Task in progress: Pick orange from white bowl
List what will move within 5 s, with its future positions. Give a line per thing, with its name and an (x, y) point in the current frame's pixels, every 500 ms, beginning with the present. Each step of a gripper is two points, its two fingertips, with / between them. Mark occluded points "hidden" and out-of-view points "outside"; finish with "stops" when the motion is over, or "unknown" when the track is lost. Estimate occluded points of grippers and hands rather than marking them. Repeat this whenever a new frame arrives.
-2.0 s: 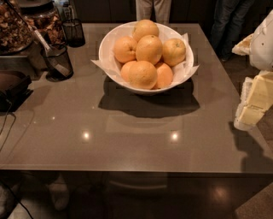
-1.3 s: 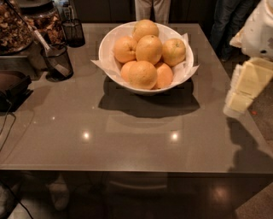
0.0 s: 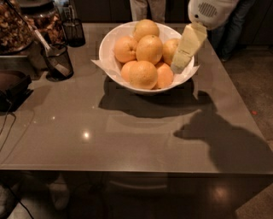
robot gripper: (176, 70)/(185, 30) (167, 67)/(176, 29) (157, 64)/(167, 28) (148, 60)/(158, 27) (139, 55)/(151, 25) (140, 54)/(153, 25) (140, 51)/(154, 27) (141, 49)/(153, 29) (141, 49)/(152, 31) (140, 51)/(152, 33) (140, 53)/(151, 35)

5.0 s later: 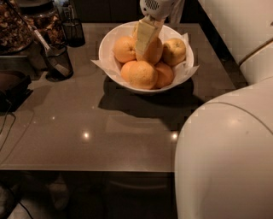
orange: (149, 50) (149, 50) (149, 50) (150, 50) (149, 50) (149, 44) (145, 40) (143, 40) (140, 41) (140, 42) (141, 47)
robot gripper: (140, 53)/(151, 35) (140, 58)/(152, 40) (141, 60)/(151, 45) (142, 60)/(151, 46) (141, 59)/(151, 46) (141, 52)/(152, 38) (138, 48)/(149, 34) (136, 49)/(147, 34) (134, 50)/(145, 34) (133, 51)/(145, 35) (134, 58)/(145, 39)

